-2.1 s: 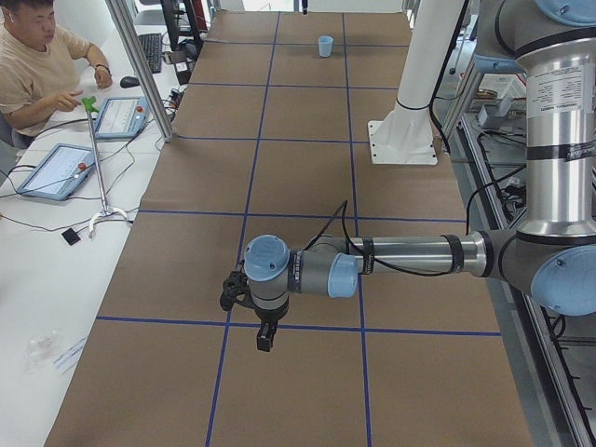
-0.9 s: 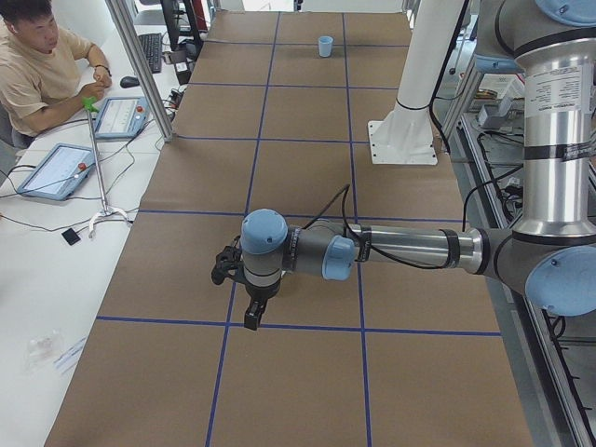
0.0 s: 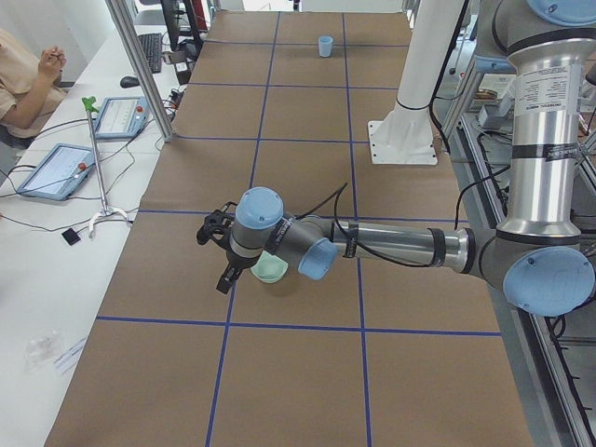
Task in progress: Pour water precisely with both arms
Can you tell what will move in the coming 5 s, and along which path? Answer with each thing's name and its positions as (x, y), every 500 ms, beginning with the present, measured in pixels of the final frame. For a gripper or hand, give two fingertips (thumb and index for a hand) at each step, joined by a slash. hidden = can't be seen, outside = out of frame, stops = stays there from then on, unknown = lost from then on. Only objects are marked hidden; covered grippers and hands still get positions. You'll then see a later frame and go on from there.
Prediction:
pale green bowl: (269, 267) (269, 267) (269, 267) (269, 267) (269, 265) (261, 225) (261, 183) (276, 146) (287, 139) (295, 134) (295, 133)
hand on the left: (53, 50)/(61, 51) (44, 55)/(51, 55) (34, 59)/(42, 60) (27, 64)/(34, 66) (31, 76)/(39, 80) (31, 80)/(40, 83) (33, 83)/(41, 86) (36, 84)/(44, 88) (36, 82)/(44, 86) stops
hand on the right: (56, 53)/(60, 47) (46, 56)/(48, 51) (36, 59)/(37, 54) (27, 63)/(27, 58) (24, 72)/(20, 68) stops
robot's left gripper: (226, 288)/(244, 261) (244, 284)/(258, 259) (254, 292)/(265, 266) (261, 288)/(267, 271) (262, 276)/(263, 274) (254, 245)/(254, 244) (257, 193)/(257, 193) (278, 153)/(278, 153) (291, 140)/(291, 139) (292, 142)/(292, 141) (285, 140)/(289, 125)

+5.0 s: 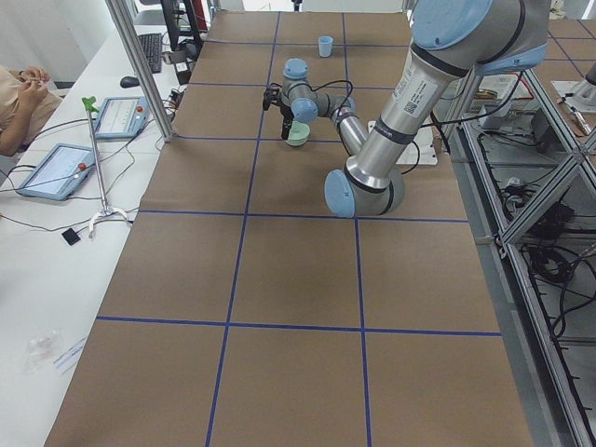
hand on the left: (33, 81)/(41, 83) (27, 80)/(35, 84) (24, 80)/(32, 84) (23, 80)/(32, 83) (22, 80)/(31, 83) (20, 79)/(28, 81) stops
robot's left gripper: (285, 140)/(289, 125) (277, 152)/(285, 135) (245, 198)/(262, 181) (228, 273)/(248, 250) (232, 310)/(250, 283) stops
robot's right gripper: (298, 12)/(295, 4) (298, 10)/(296, 3) (309, 11)/(311, 6) (315, 19)/(319, 12) (314, 34)/(321, 26) (315, 47)/(325, 40) (316, 48)/(327, 42) (321, 48)/(333, 42) stops

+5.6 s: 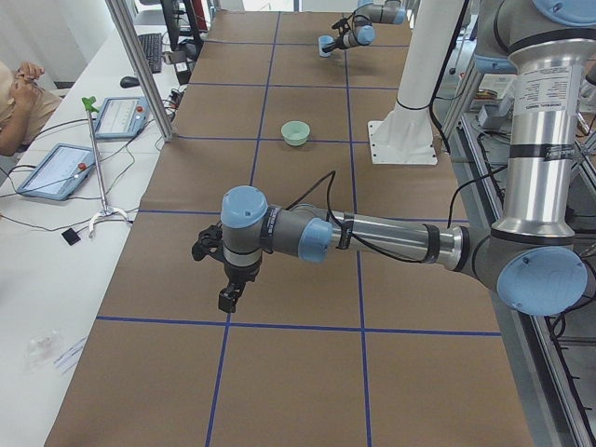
light blue cup: (325, 46) (325, 45) (324, 44) (323, 42) (314, 37) (302, 32) (292, 36) (283, 41) (277, 49) (280, 65) (285, 77)
robot's left gripper: (232, 310)/(250, 282) (232, 310)/(250, 282) (232, 310)/(250, 282) (232, 310)/(250, 282) (233, 312)/(251, 284) (239, 318)/(257, 290) (254, 324)/(268, 294) (265, 328)/(272, 295) (268, 331)/(274, 297) (269, 332)/(275, 297) (272, 335)/(277, 300)
robot's right gripper: (324, 51)/(335, 44) (323, 50)/(334, 43) (320, 48)/(332, 41) (318, 46)/(327, 41) (310, 39)/(320, 34) (297, 37)/(306, 31) (281, 36)/(289, 28) (273, 46)/(279, 38) (274, 57)/(274, 48) (276, 72)/(273, 64) (290, 92)/(281, 84)

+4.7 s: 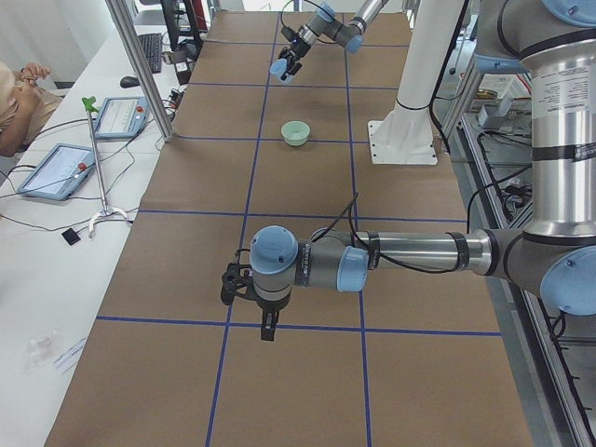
light blue cup: (281, 71) (287, 82) (293, 93) (298, 104) (301, 105) (303, 105) (305, 106) (307, 106) (308, 105) (306, 105) (301, 102)
hand on the left: (21, 82)/(30, 84) (27, 82)/(35, 85) (33, 82)/(41, 87) (39, 82)/(47, 88) (31, 79)/(39, 83) (20, 76)/(28, 77) (16, 71)/(22, 68) (17, 68)/(22, 62) (18, 70)/(24, 65) (27, 73)/(37, 70) (35, 74)/(46, 71)
hand on the right: (26, 74)/(22, 67) (26, 73)/(21, 67) (27, 72)/(20, 66) (27, 72)/(19, 66) (27, 66)/(25, 58) (26, 59)/(32, 49) (25, 65)/(28, 55) (25, 73)/(23, 64) (26, 73)/(23, 64) (29, 75)/(25, 68) (32, 75)/(29, 69)
robot's left gripper: (269, 332)/(275, 298) (274, 337)/(279, 302) (286, 344)/(290, 309) (291, 348)/(294, 312) stops
robot's right gripper: (281, 80)/(276, 72) (295, 98)/(285, 91) (303, 113)/(292, 106) (303, 117)/(293, 110) (305, 117)/(294, 108) (308, 117)/(298, 108) (312, 117)/(301, 108) (316, 117)/(305, 109) (316, 116)/(306, 108) (314, 117)/(304, 109) (305, 115)/(297, 108)

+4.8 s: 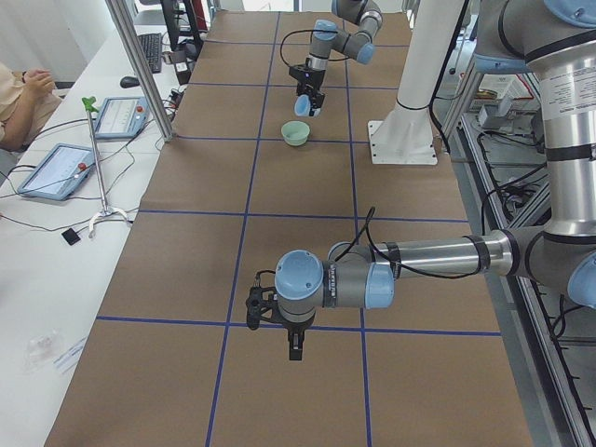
light blue cup: (304, 105) (292, 96) (286, 82) (282, 67) (277, 52) (278, 51) (281, 55) (282, 59) (281, 62) stops
hand on the left: (35, 75)/(48, 74) (33, 71)/(43, 66) (30, 70)/(39, 64) (27, 71)/(35, 63) (23, 72)/(31, 62) (24, 71)/(32, 62) (25, 71)/(34, 63) (25, 71)/(33, 63) (21, 71)/(28, 61) (29, 77)/(43, 70) (31, 78)/(47, 71)
hand on the right: (32, 76)/(26, 72) (32, 71)/(37, 64) (33, 71)/(37, 62) (33, 72)/(35, 62) (33, 72)/(33, 62) (33, 72)/(35, 62) (34, 72)/(38, 62) (33, 71)/(38, 61) (31, 71)/(33, 59) (30, 72)/(36, 64) (30, 72)/(39, 65)
robot's right gripper: (310, 117)/(300, 110) (294, 108)/(288, 101) (283, 91)/(281, 84) (272, 74)/(273, 67) (270, 60)/(273, 52) (273, 52)/(277, 45) (276, 59)/(279, 52) (278, 65)/(281, 57) (276, 68)/(279, 59) (274, 64)/(279, 54) (269, 52)/(273, 42)

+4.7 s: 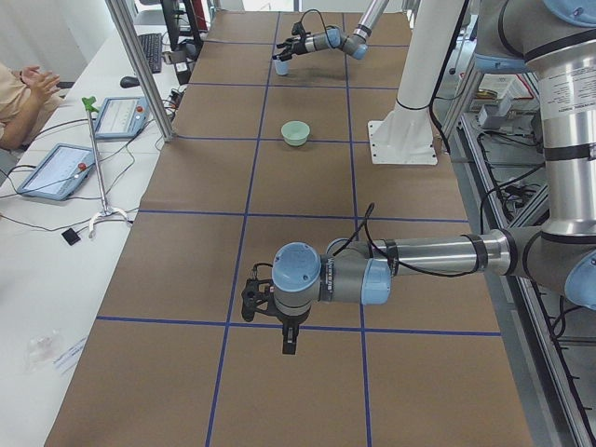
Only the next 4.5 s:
hand on the left: (34, 80)/(51, 75) (30, 76)/(44, 69) (26, 73)/(36, 64) stops
robot's left gripper: (289, 345)/(292, 310) (286, 341)/(290, 305) (275, 319)/(279, 284) (253, 279)/(260, 247) (238, 232)/(246, 205) (247, 194)/(253, 169) (263, 176)/(271, 154) (282, 166)/(285, 147) (296, 147)/(296, 132) (295, 147)/(295, 133)
robot's right gripper: (273, 59)/(277, 49) (266, 50)/(270, 40) (265, 42)/(266, 32) (274, 24)/(272, 13) (285, 10)/(282, 0) (296, 10)/(293, 2) stops

